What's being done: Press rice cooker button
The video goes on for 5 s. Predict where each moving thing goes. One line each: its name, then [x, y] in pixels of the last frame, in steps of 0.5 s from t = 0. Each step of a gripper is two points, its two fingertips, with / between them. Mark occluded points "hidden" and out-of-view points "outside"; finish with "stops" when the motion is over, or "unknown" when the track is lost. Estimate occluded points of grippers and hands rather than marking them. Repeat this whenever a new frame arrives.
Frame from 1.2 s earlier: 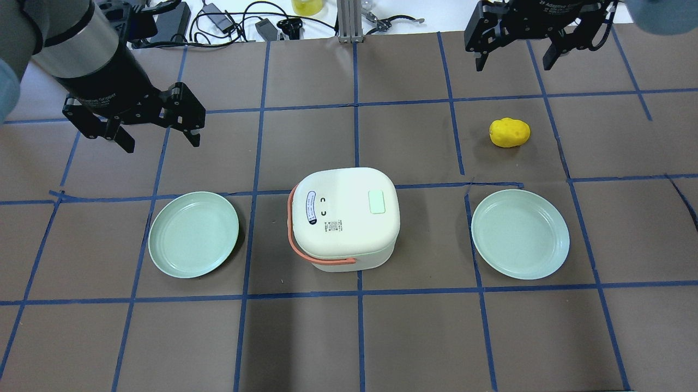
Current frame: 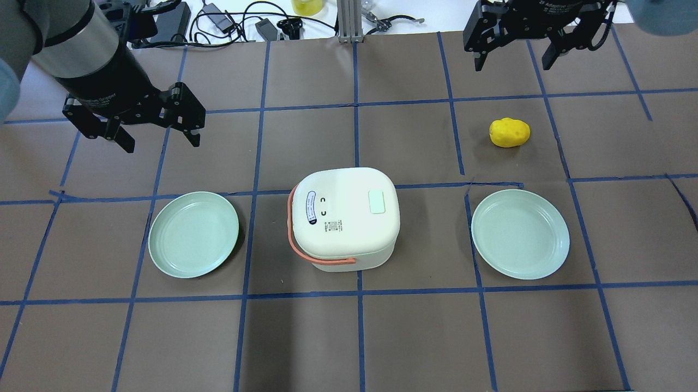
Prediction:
white rice cooker lid: [346, 211] [346, 211] [346, 211] [346, 211] [346, 211] [346, 211] [346, 211] [342, 207] [337, 202] [333, 196] [289, 189]
robot's right gripper: [480, 65]/[542, 65] [477, 80]/[523, 80] [446, 134]/[453, 133] [405, 165]/[405, 165] [383, 185]/[383, 185] [380, 194]/[380, 194] [381, 199]/[381, 199] [381, 200]/[381, 200] [375, 180]/[386, 181] [393, 122]/[441, 125] [447, 76]/[506, 77]

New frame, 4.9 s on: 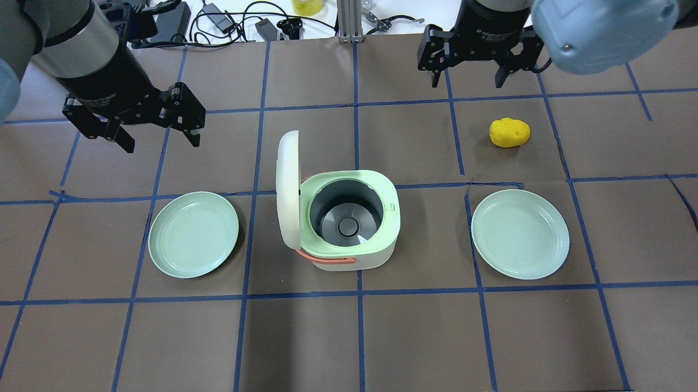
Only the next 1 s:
robot's right gripper: [437, 82]/[496, 83] [463, 67]/[523, 68] [464, 67]/[524, 68]

